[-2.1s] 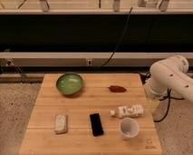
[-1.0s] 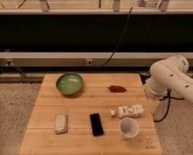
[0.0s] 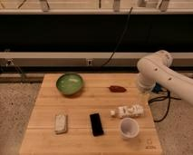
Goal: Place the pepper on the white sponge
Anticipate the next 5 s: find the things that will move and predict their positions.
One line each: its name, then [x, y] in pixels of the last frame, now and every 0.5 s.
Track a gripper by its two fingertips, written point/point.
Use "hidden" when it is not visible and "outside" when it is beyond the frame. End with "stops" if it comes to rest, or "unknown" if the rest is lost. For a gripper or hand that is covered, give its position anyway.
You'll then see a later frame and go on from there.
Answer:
robot's right gripper: [141, 105]/[135, 84] [137, 101]/[131, 82] [134, 99]/[128, 81] [132, 98]/[126, 80] [130, 98]/[124, 80] [129, 97]/[122, 80] [127, 96]/[121, 80] [127, 96]/[120, 80] [125, 96]/[118, 81] [124, 96]/[117, 82] [124, 98]/[117, 83]

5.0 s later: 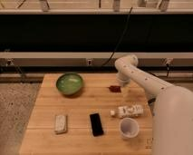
dark red pepper: [117, 89] [117, 89] [117, 89] [117, 89] [118, 91] [119, 93] [120, 93] [119, 93] [117, 92] [112, 91] [108, 92]
robot's right gripper: [124, 98]/[117, 83] [124, 99]/[116, 85] [123, 99]/[116, 86] [123, 100]/[116, 86] [121, 98]/[117, 90] [120, 96]/[118, 93] [118, 94]/[118, 94] [118, 93]/[117, 92] [116, 93]/[116, 92] [113, 93]/[112, 92] [107, 94]/[106, 93]

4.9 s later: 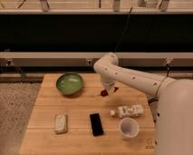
dark red pepper: [109, 91] [102, 93] [95, 96] [85, 100] [77, 105] [69, 110] [65, 116] [66, 116] stops
robot's right gripper: [107, 93]/[106, 93] [100, 95]/[99, 95] [93, 98]/[92, 97] [84, 103]/[83, 102] [76, 107]/[75, 107] [68, 113]/[67, 113] [66, 118]/[65, 118] [67, 119]/[65, 119] stops

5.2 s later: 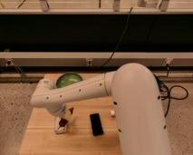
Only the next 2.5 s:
robot's right gripper: [68, 121]/[64, 120] [69, 121]/[64, 120] [70, 121]/[64, 120] [72, 122]/[62, 119] [71, 122]/[63, 120] [76, 122]/[60, 119]

